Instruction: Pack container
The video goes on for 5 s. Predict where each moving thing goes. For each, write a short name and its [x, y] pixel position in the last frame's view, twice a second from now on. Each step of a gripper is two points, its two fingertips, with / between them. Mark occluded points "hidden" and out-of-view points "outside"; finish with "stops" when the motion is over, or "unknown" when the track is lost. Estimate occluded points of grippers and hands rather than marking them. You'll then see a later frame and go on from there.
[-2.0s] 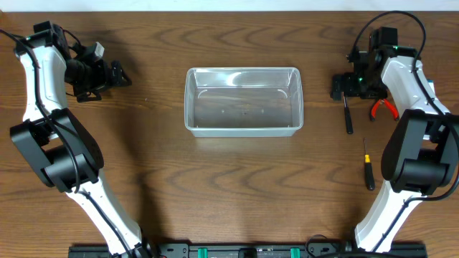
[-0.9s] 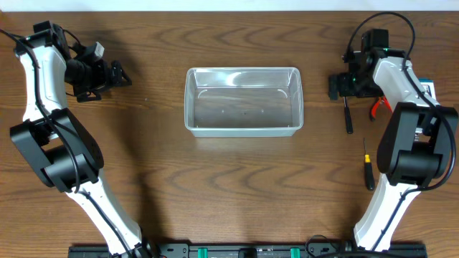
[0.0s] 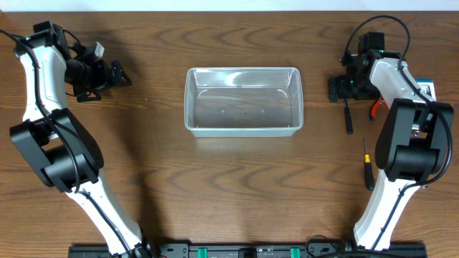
small hammer with black handle: [346, 103] [346, 103] [346, 103] [347, 103] [347, 102] [349, 87] [333, 64] [299, 65] [267, 81] [261, 90] [258, 92]
robot's right gripper: [330, 97]/[359, 95] [334, 95]/[355, 93] [338, 92]/[351, 92] [343, 92]/[346, 92] [344, 91]/[346, 91] [346, 71]/[347, 71] [335, 40]/[336, 40] [281, 60]/[282, 59] [249, 78]/[249, 77] [245, 91]/[245, 90] [242, 94]/[242, 93]

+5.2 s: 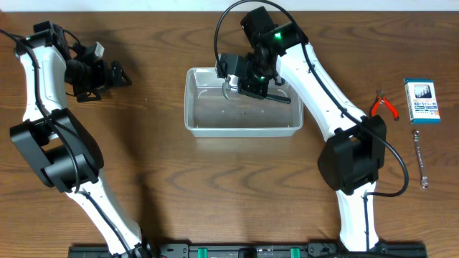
small hammer with black handle: [257, 92] [256, 100] [257, 104] [257, 105] [257, 106] [257, 110] [257, 110] [258, 114] stops
robot's right gripper: [241, 92]/[241, 91] [241, 102]/[242, 102] [242, 105]/[242, 104] [242, 106]/[242, 105] [242, 107]/[242, 106] [242, 110]/[242, 109] [242, 110]/[242, 109] [241, 112]/[243, 106] [225, 92]/[240, 66] [246, 79]/[273, 56] [289, 59]/[333, 38]

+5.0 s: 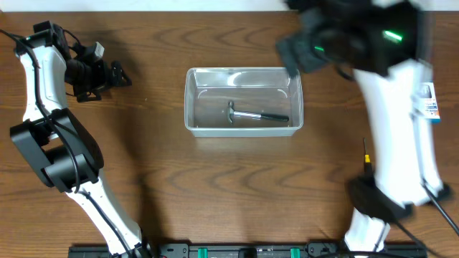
robot's right gripper: [289, 59]/[333, 38] [344, 107]/[396, 95] [335, 144]/[380, 136] [333, 143]/[378, 135] [353, 133]/[399, 133] [372, 128]/[415, 125] [369, 119]/[410, 117] [357, 145]/[393, 146] [360, 149]/[396, 150] [357, 149]/[393, 153] [357, 156]/[392, 158]

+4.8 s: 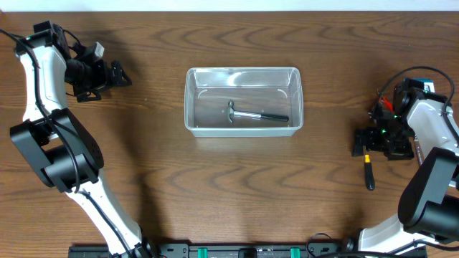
robot's right gripper: [354, 154]/[389, 158] [358, 157]/[393, 158] [355, 161]/[390, 161] [353, 166]/[387, 165] [353, 161]/[386, 160] [351, 162]/[384, 161] [351, 162]/[384, 164] [350, 168]/[384, 171] [350, 168]/[384, 170] [357, 169]/[378, 170] [364, 168]/[371, 169]

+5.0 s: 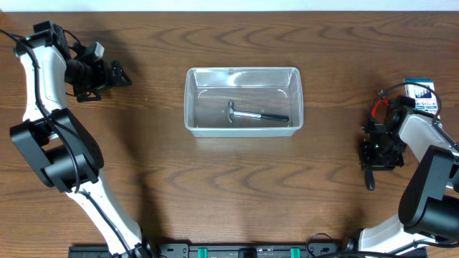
black and yellow screwdriver: [368, 166] [368, 165] [368, 106] [362, 50] [303, 49] [282, 69] [262, 90] [262, 93] [261, 97] [260, 100] [260, 101]
robot's right gripper: [364, 168]/[371, 169] [367, 167]/[369, 167] [372, 137]/[374, 137] [355, 50]/[357, 50] [291, 49]/[292, 47] [258, 79]/[259, 77] [264, 94]/[265, 91] [265, 98]/[265, 96] [263, 101]/[264, 99] [263, 105]/[264, 103] [263, 112]/[264, 106]

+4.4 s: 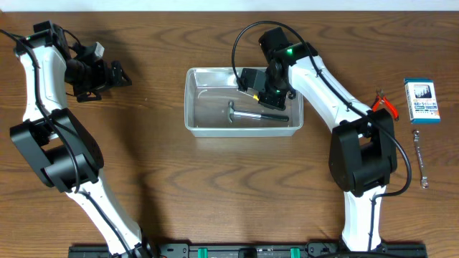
robot's right gripper: [263, 103]/[264, 101] [263, 110]/[264, 107] [261, 116]/[266, 101] [259, 89]/[275, 60] [310, 52]/[350, 36] [405, 30]/outside [404, 57]/[451, 76] [405, 63]/[447, 81] [389, 79]/[422, 93] [376, 91]/[404, 103] [371, 94]/[399, 104]

